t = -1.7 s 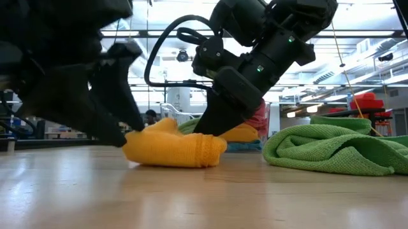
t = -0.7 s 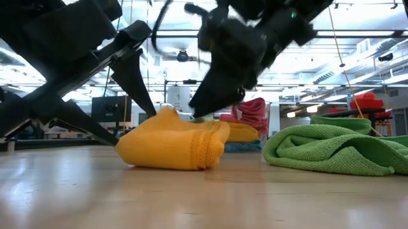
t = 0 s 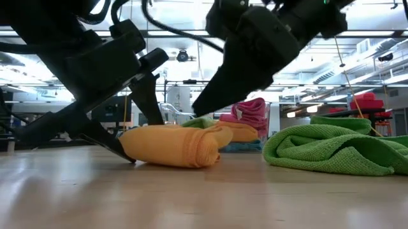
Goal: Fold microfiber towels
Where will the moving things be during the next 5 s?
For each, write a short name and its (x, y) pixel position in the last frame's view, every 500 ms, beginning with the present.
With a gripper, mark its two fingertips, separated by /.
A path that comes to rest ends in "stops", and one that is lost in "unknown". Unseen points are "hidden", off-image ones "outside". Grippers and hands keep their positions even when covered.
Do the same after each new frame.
orange microfiber towel: (175, 146) (185, 144) (197, 136) (209, 126) (214, 115) (215, 103) (222, 88) (228, 69) (227, 50) (224, 41) (227, 47)
robot's left gripper: (163, 134)/(134, 162) (160, 145)/(146, 159) (165, 136)/(162, 139) (179, 126)/(177, 126) (192, 112)/(191, 112) (199, 89)/(198, 88) (187, 76)/(179, 71) (206, 51)/(200, 46) (216, 43)/(214, 35) (222, 34)/(221, 26) (222, 33)/(222, 30)
robot's right gripper: (196, 108)/(198, 112) (193, 138)/(196, 138) (190, 86)/(187, 84) (201, 100)/(196, 87) (216, 126)/(205, 104) (214, 125)/(207, 111) (213, 98)/(211, 96) (221, 97)/(219, 94) (217, 63)/(215, 62) (213, 56)/(212, 56) (218, 52)/(214, 54)

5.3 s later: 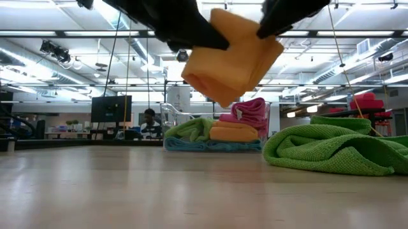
orange microfiber towel: (232, 57) (219, 71) (208, 83) (204, 93) (200, 105) (200, 108) (197, 107) (196, 107) stops
robot's left gripper: (225, 50)/(226, 48) (220, 54)/(221, 52) (199, 85)/(200, 83) (190, 103)/(192, 100) (194, 104)/(196, 101) (191, 112)/(195, 108) (186, 110)/(193, 103) (185, 111)/(192, 105) (185, 111)/(192, 105) (185, 111)/(191, 106) (188, 107)/(194, 104)
robot's right gripper: (255, 38)/(245, 46) (276, 40)/(270, 48) (270, 46)/(267, 51) (262, 36)/(259, 43) (254, 41)/(253, 46) (254, 39)/(253, 46) (251, 36)/(250, 43) (240, 32)/(241, 39) (214, 59)/(219, 61) (199, 91)/(205, 89) (201, 99)/(205, 98)

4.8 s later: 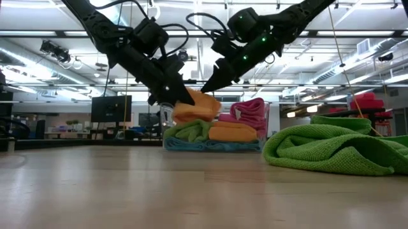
orange microfiber towel: (196, 107) (194, 113) (193, 115) (190, 115) (189, 115) (188, 116) (189, 118) (188, 117) (188, 116) (187, 118) (186, 119)
robot's left gripper: (186, 110)/(192, 105) (188, 106)/(192, 104) (190, 85)/(192, 84) (185, 111)/(188, 111) (185, 98)/(187, 98) (188, 112)/(190, 113) (194, 109)/(195, 110) (189, 92)/(190, 92) (190, 93)/(191, 92) (190, 100)/(190, 100) (196, 126)/(196, 126)
robot's right gripper: (200, 91)/(205, 90) (200, 112)/(205, 111) (201, 111)/(208, 110) (198, 89)/(204, 90) (194, 93)/(199, 93) (203, 105)/(208, 105) (199, 91)/(205, 93) (207, 78)/(211, 80) (212, 44)/(215, 50) (234, 47)/(235, 54) (232, 43)/(234, 49)

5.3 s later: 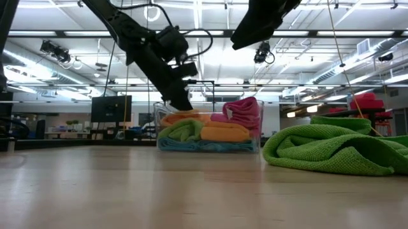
green microfiber towel: (340, 149) (340, 149) (340, 149) (340, 149) (340, 146) (326, 121) (241, 92) (211, 93) (203, 107) (209, 134) (217, 142)
robot's left gripper: (194, 119)/(194, 119) (194, 93)/(194, 93) (191, 86)/(191, 85) (166, 93)/(164, 93) (157, 95)/(155, 94) (158, 115)/(156, 116) (159, 113)/(158, 113) (145, 111)/(144, 110) (146, 99)/(142, 96) (187, 93)/(187, 87) (153, 122)/(148, 106)
robot's right gripper: (231, 42)/(233, 49) (248, 58)/(243, 68) (322, 101)/(303, 106) (329, 135)/(315, 130) (320, 129)/(320, 129) (273, 55)/(273, 55) outside outside (235, 8)/(234, 8) (289, 72)/(287, 73) (315, 104)/(311, 106)

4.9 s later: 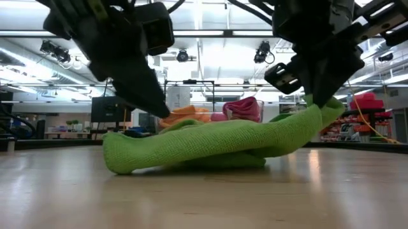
green microfiber towel: (218, 142) (215, 142) (214, 144) (210, 150) (209, 151) (209, 151) (208, 152) (202, 124) (188, 83) (183, 73) (182, 69)
robot's left gripper: (166, 116)/(161, 102) (120, 151)/(116, 134) (122, 143)/(122, 142) (116, 134)/(116, 134) (116, 134)/(116, 134) (112, 136)/(110, 132) (119, 145)/(113, 140) (111, 110)/(110, 109) (125, 10)/(124, 9) outside outside
robot's right gripper: (318, 106)/(313, 108) (319, 99)/(314, 101) (319, 99)/(314, 101) (314, 78)/(288, 91) (299, 121)/(279, 123) (298, 141)/(282, 141) (290, 143)/(289, 143) (268, 119)/(267, 119) (237, 30)/(235, 30) (219, 10)/(218, 10) outside

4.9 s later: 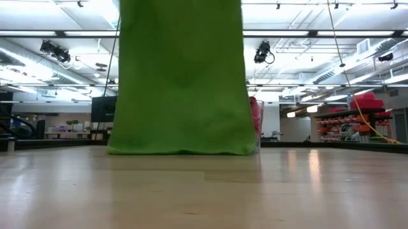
green microfiber towel: (182, 71) (187, 68) (199, 92) (206, 115) (217, 148) (227, 162) (235, 159) (238, 161) (236, 165) (239, 165) (245, 163)
robot's left gripper: outside outside outside outside (121, 67)/(119, 66) (145, 111)/(145, 111) (144, 115)/(144, 115) (156, 114)/(154, 117) (161, 77)/(143, 79) (122, 105)/(49, 125) (105, 139)/(38, 177)
robot's right gripper: outside outside outside (392, 14)/(387, 16) (368, 89)/(365, 90) (327, 119)/(325, 120) (303, 118)/(302, 118) (304, 119)/(299, 119) (311, 98)/(296, 103) (302, 75)/(286, 80) (299, 65)/(285, 72)

